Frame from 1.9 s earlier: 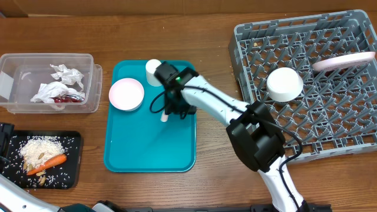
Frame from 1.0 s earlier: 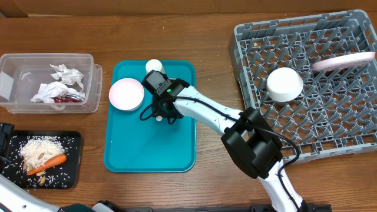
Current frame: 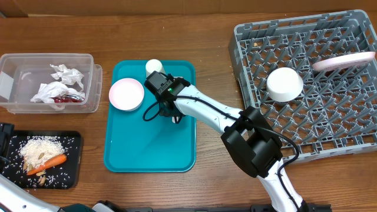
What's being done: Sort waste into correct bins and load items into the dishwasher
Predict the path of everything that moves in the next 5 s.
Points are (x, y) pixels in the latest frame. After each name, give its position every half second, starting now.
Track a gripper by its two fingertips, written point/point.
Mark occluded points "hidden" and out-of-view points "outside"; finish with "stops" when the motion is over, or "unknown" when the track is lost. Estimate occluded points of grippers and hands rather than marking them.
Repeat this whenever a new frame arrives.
pale pink plastic fork: (176, 100) (176, 101) (175, 99) (175, 98) (175, 98) (175, 98) (175, 98) (175, 98) (175, 100) (202, 75) (274, 47)
robot's right gripper: (173, 109)/(179, 109) (176, 111)/(180, 111) (176, 109)/(179, 109) (164, 101)/(178, 100) (170, 90)/(183, 89) (169, 91)/(182, 90) (168, 92)/(181, 91) (172, 92)/(179, 92) (174, 94)/(180, 94) (194, 68)/(200, 68) (271, 32)/(278, 32)

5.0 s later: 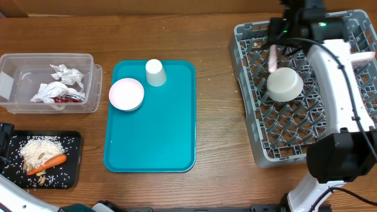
pale pink plastic fork: (274, 47) (259, 57) (244, 64) hidden hidden (248, 79) stops
white cup: (156, 73) (156, 73) (156, 73) (156, 73) (156, 73) hidden hidden hidden hidden (166, 66) (206, 48)
robot's right gripper: (271, 32)/(278, 32) (251, 46)/(259, 45) (237, 49)/(256, 48) (192, 47)/(214, 47) (138, 83)/(164, 71) (143, 70)/(169, 62) (142, 67)/(167, 61) (146, 70)/(164, 65) (146, 70)/(163, 65) (153, 69)/(169, 65) (205, 36)/(224, 35)

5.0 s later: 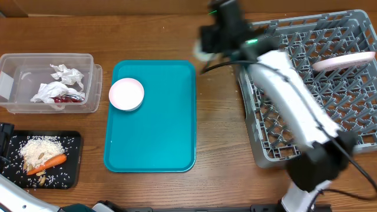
white cup: (206, 48) (331, 45) (372, 72) (368, 98) (360, 112) stops
pink bowl: (127, 94) (127, 94) (127, 94) (127, 94) (127, 94) (127, 94) (127, 94) (127, 94) (127, 94) (131, 95) (148, 97)
robot's right gripper: (205, 36)/(224, 35) (346, 30)/(364, 43) outside outside (367, 81)/outside (360, 44)/(373, 68) (153, 85)/(179, 77) (127, 97)/(148, 88) (136, 92)/(155, 88) (142, 97)/(151, 95) (168, 90)/(175, 90)

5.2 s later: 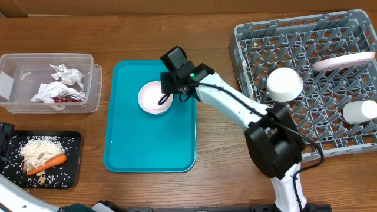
pink bowl: (156, 98) (156, 98) (156, 98) (160, 101) (158, 102) (157, 102) (157, 102) (159, 89) (213, 46) (252, 26) (258, 32)
robot's right gripper: (164, 82)/(177, 82) (127, 114)/(143, 101) (134, 116)/(150, 102) (141, 119)/(149, 111) (142, 117)/(149, 112) (143, 114)/(146, 112) (144, 114)/(146, 112) (143, 107)/(143, 107) (205, 36)/(205, 36) (258, 11)/(258, 11) (250, 23)/(250, 23)

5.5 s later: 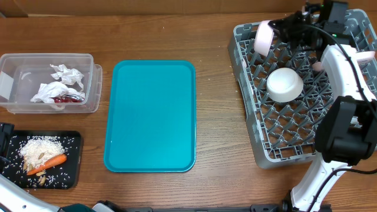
pink bowl: (264, 38) (272, 49) (276, 54) stops
robot's right gripper: (270, 25)/(270, 25) (282, 29)/(284, 37) (320, 24)/(328, 39) (294, 81)/(318, 97) (283, 109)/(311, 129) (278, 97)/(305, 115) (277, 113)/(300, 127) (290, 118)/(310, 133) (288, 116)/(308, 126) (284, 115)/(311, 122) (280, 117)/(309, 120)

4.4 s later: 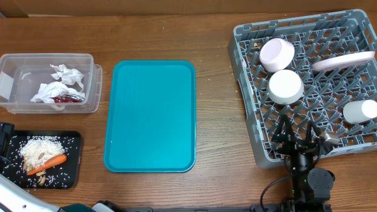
robot's left gripper: outside/(9, 134) outside/(9, 134) outside/(9, 134) outside/(9, 134) outside/(9, 134) (8, 156)/(23, 121) (94, 111)/(125, 104) (106, 123)/(135, 123) (104, 125)/(134, 126) stops

